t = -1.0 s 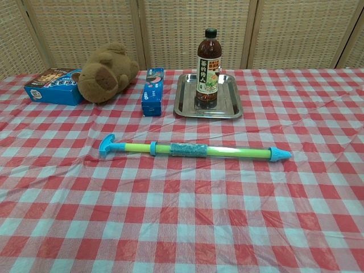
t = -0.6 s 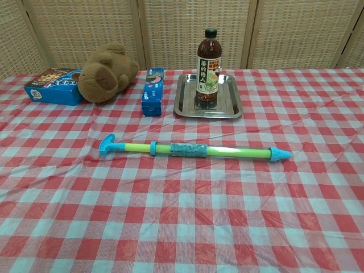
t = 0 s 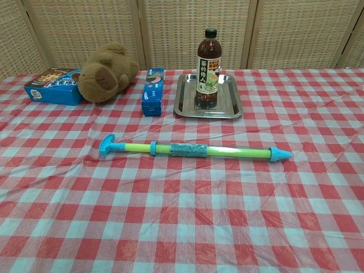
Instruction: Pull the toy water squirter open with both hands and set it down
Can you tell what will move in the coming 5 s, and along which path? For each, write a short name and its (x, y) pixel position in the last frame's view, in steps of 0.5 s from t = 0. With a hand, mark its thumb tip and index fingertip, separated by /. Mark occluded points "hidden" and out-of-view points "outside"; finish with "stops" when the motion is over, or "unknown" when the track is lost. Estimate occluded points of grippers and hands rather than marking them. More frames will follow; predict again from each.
green and blue toy water squirter: (195, 150) (195, 150) (195, 150) (195, 150) (195, 150) (195, 150) (195, 150) (196, 147) (187, 136) (144, 93) (147, 78)
left robot hand: outside outside (62, 118)/(72, 93) (100, 132)/(109, 110) (127, 148)/(135, 133) (129, 154)/(136, 144) (129, 156)/(136, 146) (130, 151)/(134, 143) (113, 123)/(118, 114) (71, 90)/(75, 81) (72, 81)/(76, 70)

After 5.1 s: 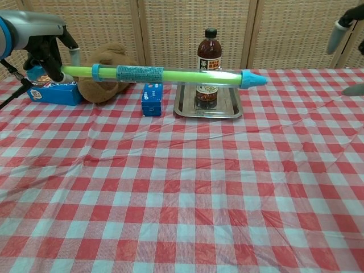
green and blue toy water squirter: (148, 75) (155, 73) (167, 78) (174, 80) (176, 82) (178, 84) (179, 86) (180, 88) (181, 86) (180, 90) (181, 116)
left robot hand: (72, 79)/(76, 68) (77, 82)/(82, 71) (87, 88)/(90, 76) (91, 91)/(95, 80) (93, 94)/(97, 83) (91, 94)/(94, 83) (81, 93)/(85, 81) (59, 98)/(61, 86) (42, 96)/(45, 85) (34, 102)/(39, 90) (32, 108)/(43, 94)
right robot hand: (343, 93)/(330, 53) (299, 94)/(291, 61) (290, 94)/(284, 63) (280, 97)/(275, 67) (276, 95)/(274, 69) (280, 94)/(280, 72) (291, 100)/(291, 78) (319, 97)/(320, 76) (340, 95)/(342, 74) (351, 97)/(349, 71) (352, 106)/(344, 71)

